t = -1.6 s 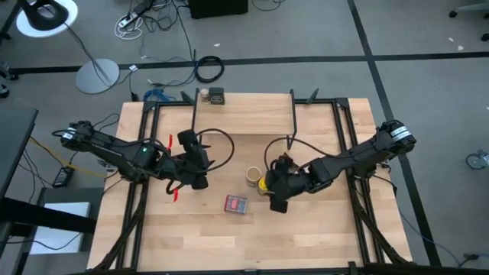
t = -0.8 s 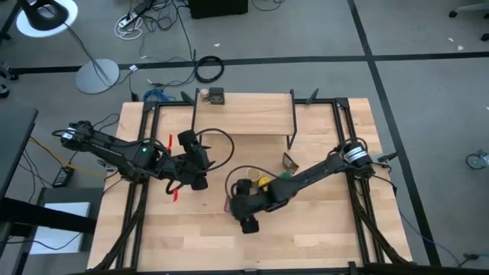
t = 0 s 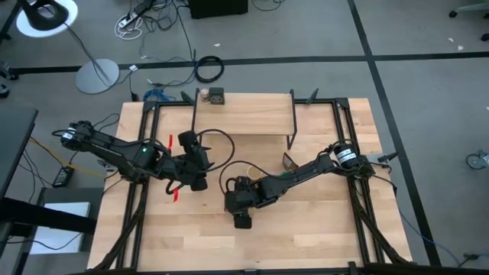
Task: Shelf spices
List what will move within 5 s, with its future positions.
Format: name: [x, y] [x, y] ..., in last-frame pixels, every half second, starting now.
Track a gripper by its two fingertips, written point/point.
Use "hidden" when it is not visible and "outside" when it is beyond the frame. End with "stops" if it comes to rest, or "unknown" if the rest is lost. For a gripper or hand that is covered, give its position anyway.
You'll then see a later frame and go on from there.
robot's left gripper: [211, 149]/[214, 162] [211, 151]/[214, 164] [211, 159]/[213, 173] [230, 177]/[228, 191] [228, 202]/[224, 219] [230, 195]/[226, 212] [238, 193]/[234, 209] [240, 190]/[238, 207] [234, 193]/[230, 213] [234, 191]/[229, 210] [233, 196]/[228, 211]
robot's right gripper: [233, 214]/[233, 196] [233, 216]/[233, 198] [228, 210]/[226, 191] [256, 157]/[265, 141] [277, 156]/[289, 137] [275, 160]/[285, 141] [275, 163]/[284, 144] stops

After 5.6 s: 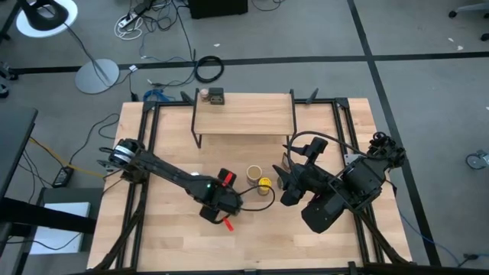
red-lidded spice tin: hidden [230, 168] [231, 134] [222, 118] [219, 113] [218, 115] [218, 115] [219, 115] [220, 115] stops
robot's left gripper: [228, 186]/[221, 201] [222, 156]/[215, 171] [224, 124]/[215, 137] [225, 102]/[214, 112] [222, 105]/[208, 112] [222, 106]/[208, 113] [224, 105]/[209, 114] [224, 103]/[210, 112] [226, 99]/[210, 110] [228, 94]/[217, 107] [220, 107]/[221, 111]
robot's right gripper: [274, 165]/[283, 146] [273, 168]/[281, 150] [273, 158]/[278, 151] [276, 153]/[276, 153] stops

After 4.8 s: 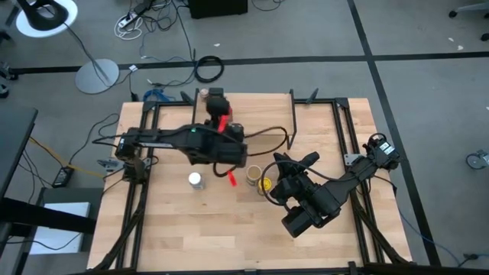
robot's left gripper: [223, 97]/[222, 111] [222, 116]/[222, 116] [218, 120]/[218, 120] [230, 156]/[230, 156] [254, 180]/[254, 180] [211, 119]/[211, 119] [213, 131]/[213, 131] [214, 122]/[214, 122] [218, 116]/[218, 116] [218, 109]/[218, 109] [221, 106]/[221, 106]

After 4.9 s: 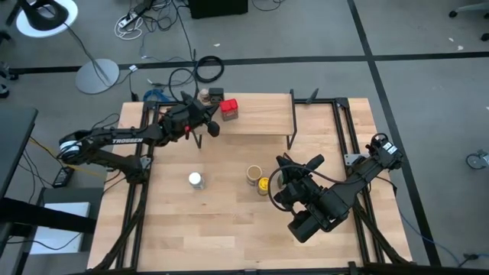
red-lidded spice tin: [229, 109] [234, 109] [235, 110] [235, 109] [235, 108] [235, 103] stops
robot's left gripper: [220, 105]/[220, 105] [224, 107]/[224, 107] [226, 107]/[226, 107] [232, 123]/[232, 123] [235, 118]/[235, 118] [234, 108]/[234, 108] [236, 109]/[236, 109] [235, 110]/[235, 110] [236, 110]/[236, 110] [224, 104]/[224, 104] [188, 105]/[188, 105]
robot's right gripper: [278, 156]/[278, 156] [278, 155]/[278, 155] [278, 155]/[278, 155] [278, 156]/[278, 156] [278, 155]/[278, 155] [278, 155]/[278, 155] [278, 155]/[278, 155] [277, 154]/[278, 154] [276, 152]/[276, 152] [249, 152]/[249, 152] [221, 140]/[221, 140]

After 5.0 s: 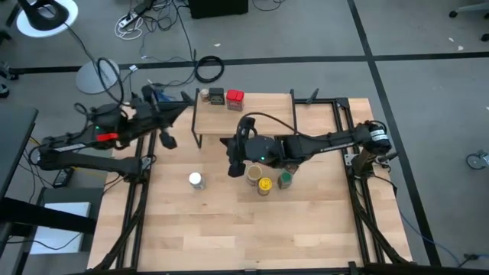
robot's left gripper: [188, 105]/[188, 105] [199, 125]/[199, 125] [198, 122]/[198, 122] [199, 123]/[199, 123] [199, 123]/[199, 123] [199, 122]/[199, 122] [201, 122]/[201, 122] [202, 123]/[202, 123] [204, 135]/[204, 135] [206, 147]/[206, 147] [205, 151]/[206, 161]
robot's right gripper: [221, 140]/[221, 140] [232, 123]/[232, 123] [239, 112]/[239, 112] [240, 108]/[240, 108] [241, 105]/[241, 105] [232, 106]/[232, 106] [234, 102]/[234, 102] [221, 143]/[221, 143] [235, 170]/[235, 169] [246, 178]/[246, 165] [249, 189]/[248, 168]

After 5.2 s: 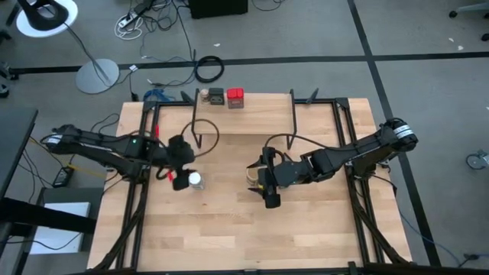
white-capped spice jar: [196, 181] [196, 181] [196, 181] [196, 181] [196, 181] [196, 181] [196, 181] [196, 181] hidden hidden [217, 174]
robot's left gripper: [196, 159]/[197, 171] [190, 169]/[192, 182] [191, 173]/[191, 185] [189, 169]/[190, 182] [189, 168]/[190, 184] [191, 168]/[193, 184] [193, 172]/[195, 187] [192, 169]/[194, 184] [195, 174]/[196, 189] [199, 178]/[198, 189] [209, 173]/[208, 183]
robot's right gripper: [249, 189]/[247, 169] [251, 188]/[250, 170] [252, 188]/[249, 171] [256, 184]/[255, 164] [256, 181]/[256, 161] [257, 180]/[256, 161] [257, 180]/[256, 162] stops

